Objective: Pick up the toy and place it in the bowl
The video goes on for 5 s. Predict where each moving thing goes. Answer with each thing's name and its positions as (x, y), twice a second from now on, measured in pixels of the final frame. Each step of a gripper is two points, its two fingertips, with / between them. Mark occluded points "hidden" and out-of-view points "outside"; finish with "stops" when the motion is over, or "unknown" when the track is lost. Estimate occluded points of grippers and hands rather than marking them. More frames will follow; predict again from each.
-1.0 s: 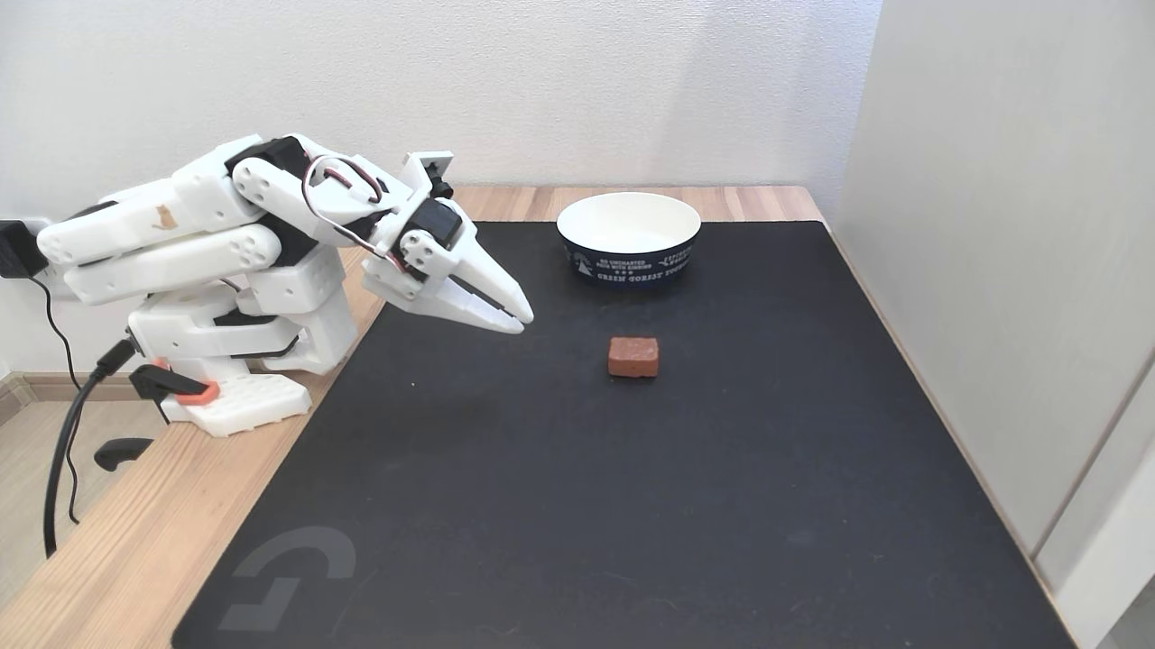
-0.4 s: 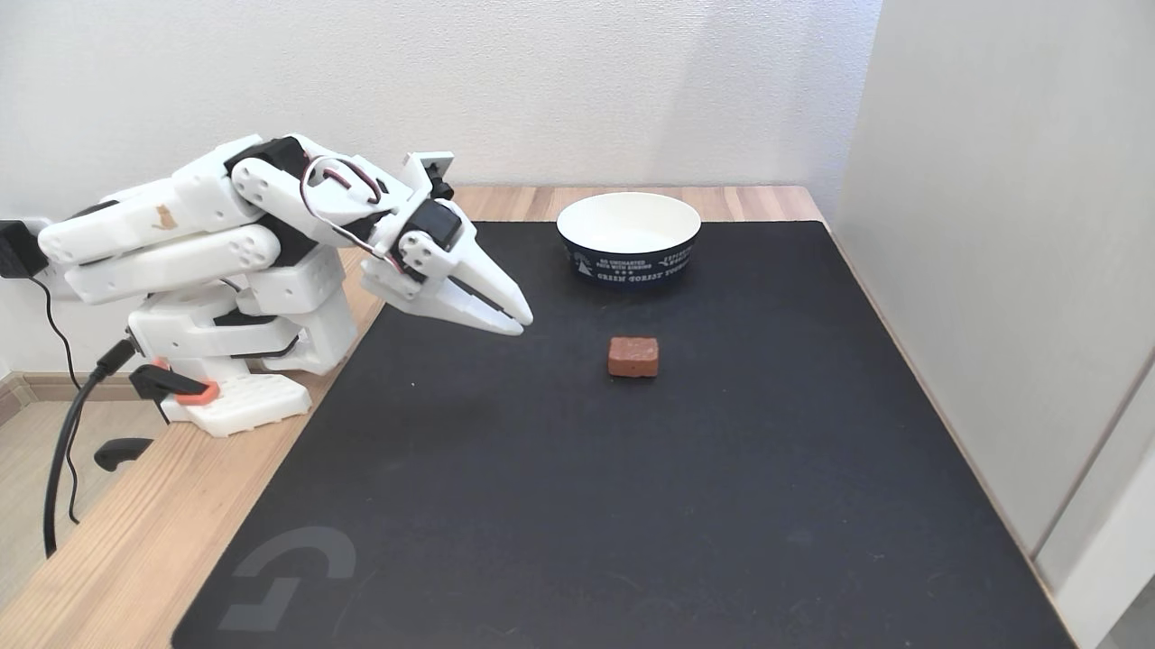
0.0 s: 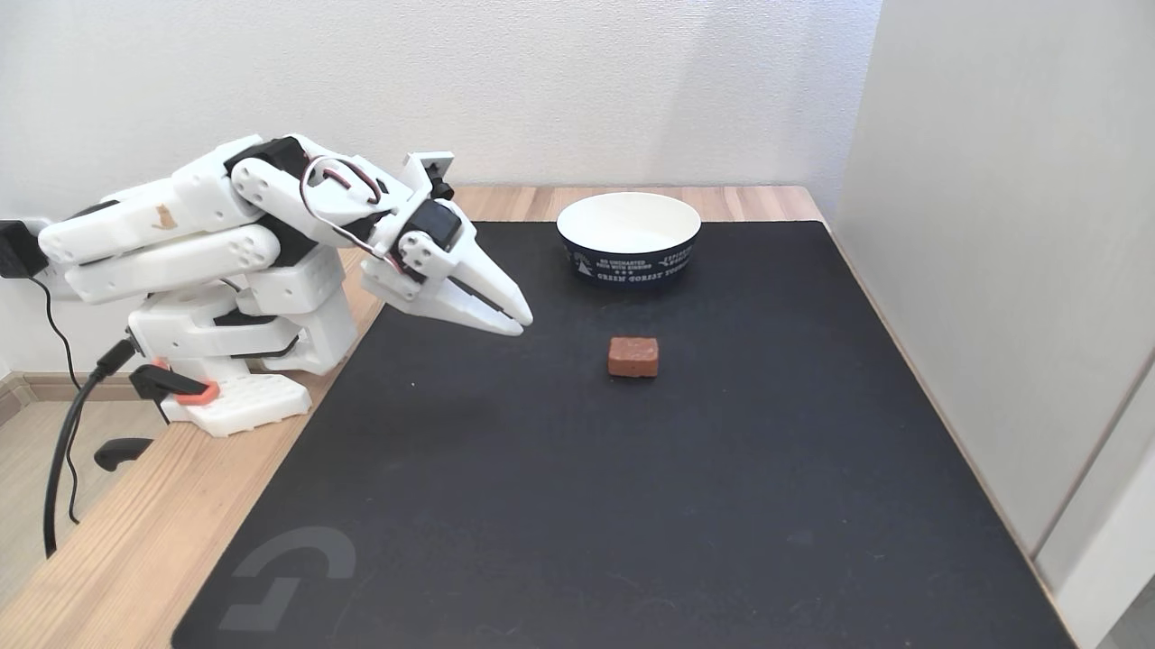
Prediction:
brown toy block: (633, 357) (633, 357) (633, 357) (633, 357) (633, 357) (633, 357) (633, 357) (634, 357) (635, 335) (622, 226) (632, 225)
gripper: (525, 331)/(525, 331) (525, 330)/(525, 330) (506, 315)/(530, 291) (498, 315)/(538, 279) (499, 294)/(544, 270) (574, 328)/(630, 327) (605, 369)/(660, 376) (608, 375)/(630, 378) (649, 324)/(661, 323) (629, 167)/(637, 161) (602, 211)/(619, 201)

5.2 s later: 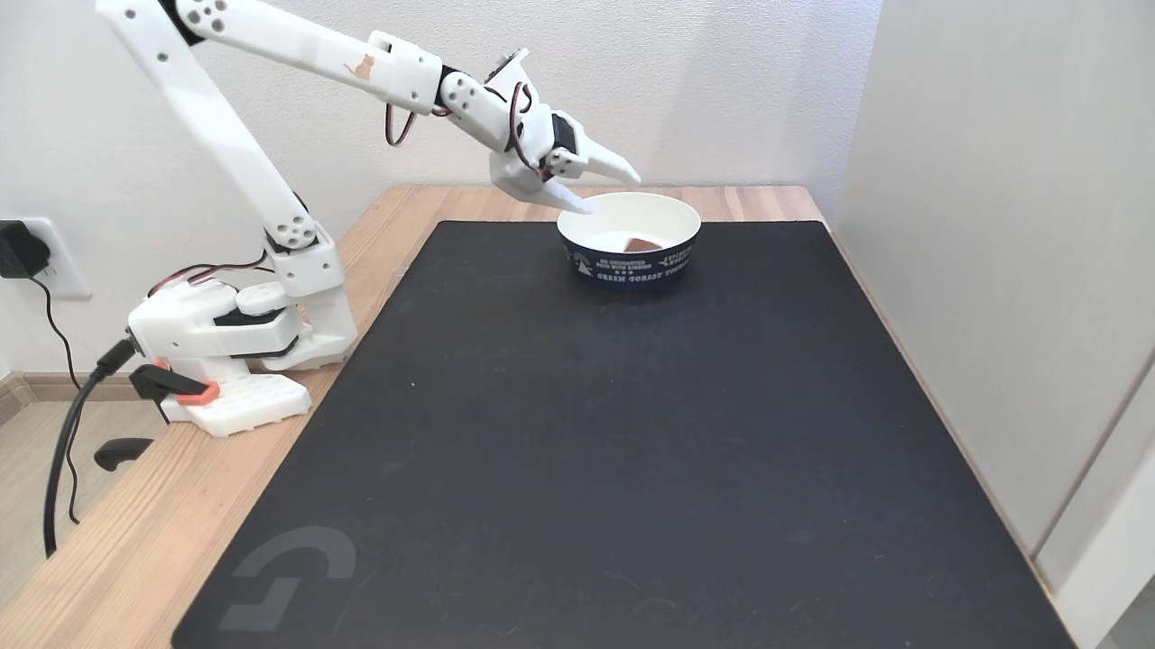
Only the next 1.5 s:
gripper: (602, 211)/(627, 196) (621, 157)/(622, 156) (555, 284)/(555, 283) (523, 333)/(524, 332)

